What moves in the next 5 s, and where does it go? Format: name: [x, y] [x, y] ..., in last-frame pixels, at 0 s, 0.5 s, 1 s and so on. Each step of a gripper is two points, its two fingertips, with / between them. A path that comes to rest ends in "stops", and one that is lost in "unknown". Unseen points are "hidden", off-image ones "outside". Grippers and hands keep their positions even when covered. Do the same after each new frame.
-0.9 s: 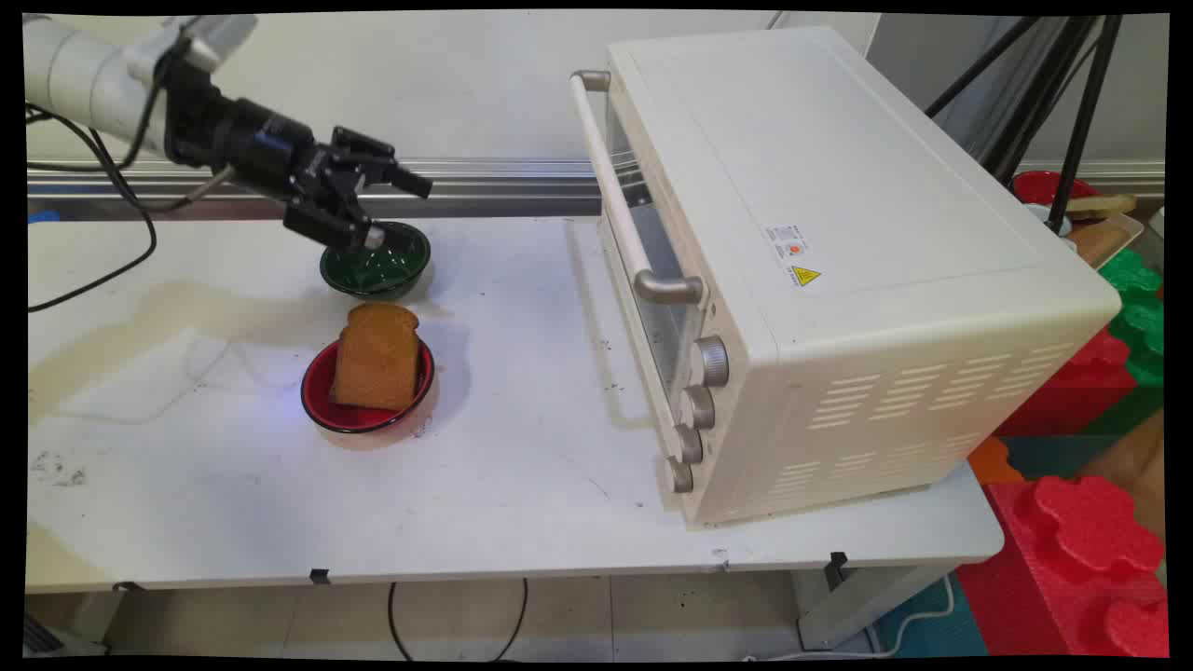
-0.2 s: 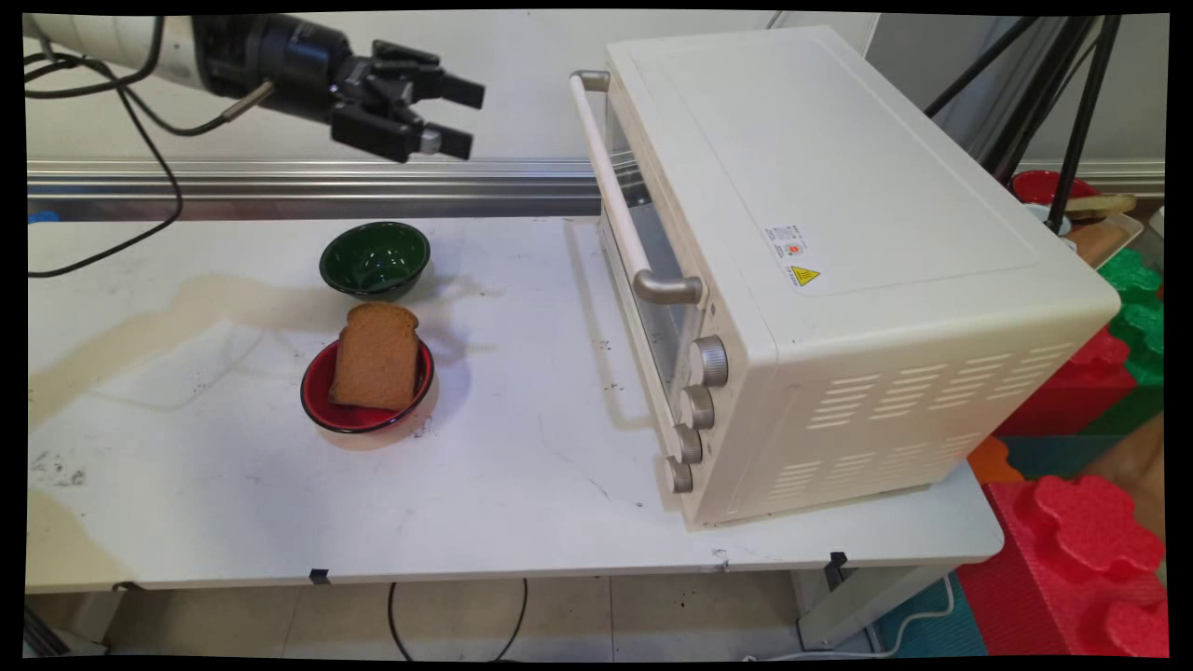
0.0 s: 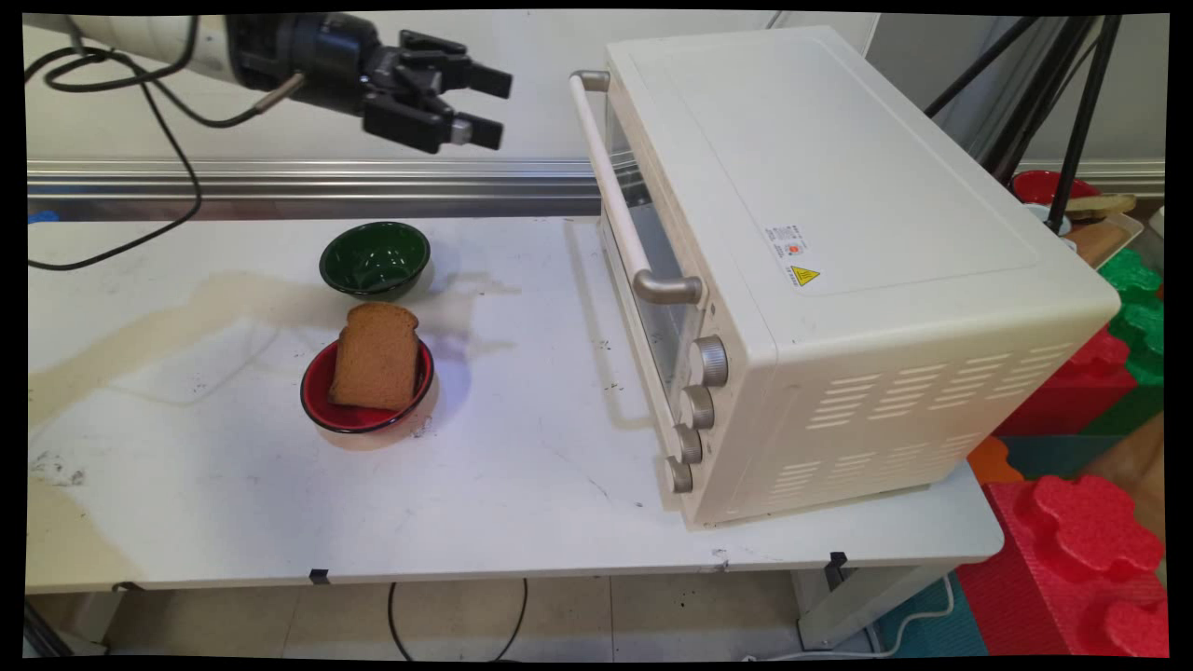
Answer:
toaster oven glass door with handle: [639, 244] [639, 244] [639, 244] [639, 244] [639, 244] [639, 244] [629, 247] [606, 257] [579, 270] [553, 292] [537, 317]
black robot gripper: [509, 86]/[500, 136] [558, 87]/[554, 138] [591, 106]/[593, 134] [607, 133]/[605, 144] [618, 144]/[614, 155] [621, 148]/[618, 159] [604, 156]/[601, 165] [566, 181]/[562, 190] [522, 214]/[517, 223] [479, 255]/[475, 264] [451, 300]/[447, 309]

